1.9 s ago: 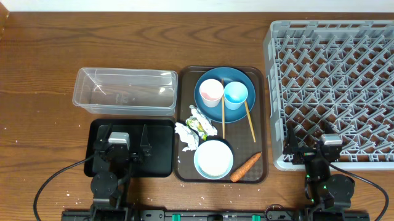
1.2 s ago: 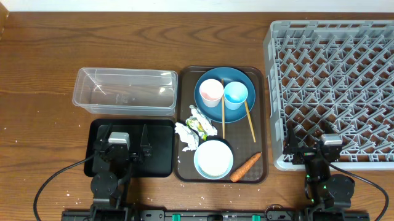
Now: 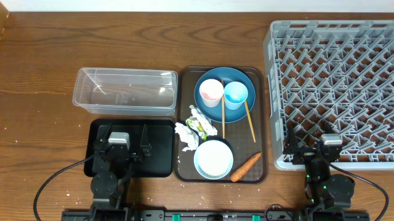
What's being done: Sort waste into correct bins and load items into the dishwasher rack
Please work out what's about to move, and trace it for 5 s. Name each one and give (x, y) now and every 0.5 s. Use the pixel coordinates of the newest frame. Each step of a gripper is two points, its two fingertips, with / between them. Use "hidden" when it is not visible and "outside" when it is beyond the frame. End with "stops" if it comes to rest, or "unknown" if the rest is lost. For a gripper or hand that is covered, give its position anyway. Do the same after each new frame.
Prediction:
robot's left gripper: (113, 125)/(145, 126) (113, 125)/(145, 126) (115, 124)/(147, 126) (132, 140)/(160, 144) (132, 149)/(163, 147) (156, 147)/(184, 144) (173, 139)/(203, 140) (181, 137)/(201, 135) (184, 141)/(199, 139) (191, 140)/(192, 140) (185, 122)/(185, 122)

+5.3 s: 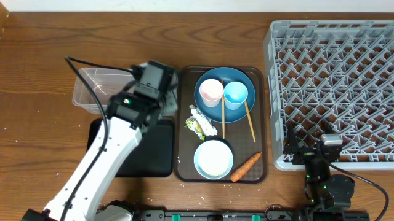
robot's left gripper: (159, 98)/(160, 98) (140, 91)/(145, 88) (138, 97)/(158, 89) (175, 118)/(196, 117) (182, 124)/(202, 123) (190, 129)/(211, 128) (189, 122)/(210, 122) (192, 127)/(205, 127) (196, 123)/(197, 123) (192, 119)/(192, 120) (168, 102)/(169, 102)

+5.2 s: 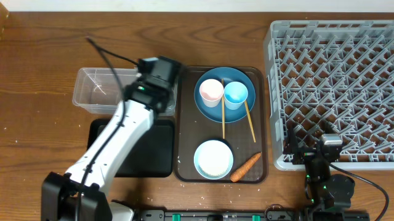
light blue bowl: (213, 159) (213, 159) (213, 159) (213, 159) (213, 159) hidden (213, 159) (213, 159) (211, 160) (201, 156) (201, 156)
white rice: (214, 160) (214, 160) (214, 160) (214, 160) (214, 160) hidden (214, 160) (214, 160) (211, 161) (202, 158) (201, 158)
robot's left gripper: (150, 93)/(151, 92) (129, 86)/(130, 86) (126, 91)/(137, 86) (146, 117)/(159, 113) (197, 156)/(206, 157) (200, 164)/(216, 168) (186, 154)/(202, 156) (188, 159)/(203, 162) (186, 161)/(195, 163) (176, 146)/(185, 148) (194, 143)/(204, 145)

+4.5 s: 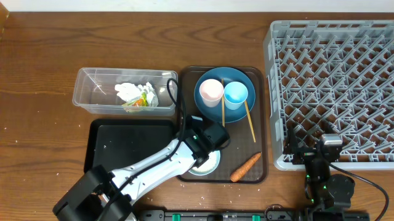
light blue bowl: (201, 156) (201, 156) (201, 156) (199, 155) (199, 155) (199, 156) (199, 154) (179, 142) (165, 143) (152, 143) (141, 143)
white rice: (202, 158) (201, 158) hidden hidden (199, 157) (199, 158) (199, 156) (179, 144) (166, 145) (152, 146) (140, 146)
robot's left gripper: (176, 146)/(185, 148) (194, 143)/(204, 145) (211, 163)/(221, 167) (212, 161)/(221, 165) (213, 163)/(220, 166) (215, 164)/(216, 165) (217, 161)/(217, 162) (196, 149)/(197, 149) (171, 139)/(172, 139) (158, 138)/(158, 138) (156, 139)/(157, 139)

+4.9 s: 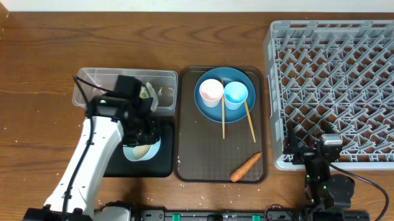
light blue bowl: (141, 143) (140, 141) (140, 141) (140, 138) (142, 141) (142, 140) (142, 138) (143, 138) (140, 130) (141, 134) (140, 135)
white rice: (141, 146) (135, 144) (132, 147) (129, 154) (130, 158) (131, 159) (132, 159) (132, 158) (130, 153) stops
robot's left gripper: (157, 139)/(158, 139) (149, 135)/(150, 135) (142, 134)/(142, 134) (139, 131)/(139, 131) (141, 133)/(141, 132) (141, 133)/(141, 133) (142, 134)/(143, 133) (142, 131)/(142, 130) (137, 124)/(137, 124) (137, 124)/(137, 124) (137, 128)/(137, 127)

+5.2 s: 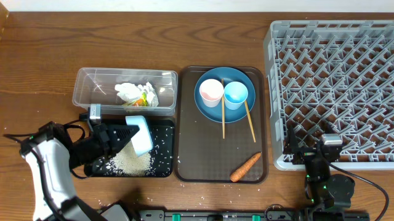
light blue bowl: (140, 136) (140, 135) (158, 140) (196, 149) (205, 154) stops
robot's left gripper: (138, 128)/(138, 128) (146, 132)/(146, 131) (171, 140)/(172, 140) (210, 152)/(211, 152) (217, 158)/(219, 158) (214, 152)/(227, 157) (237, 162)/(247, 169) (237, 164)/(248, 172) (238, 167)/(243, 171) (242, 160)/(248, 164) (159, 145)/(166, 145)

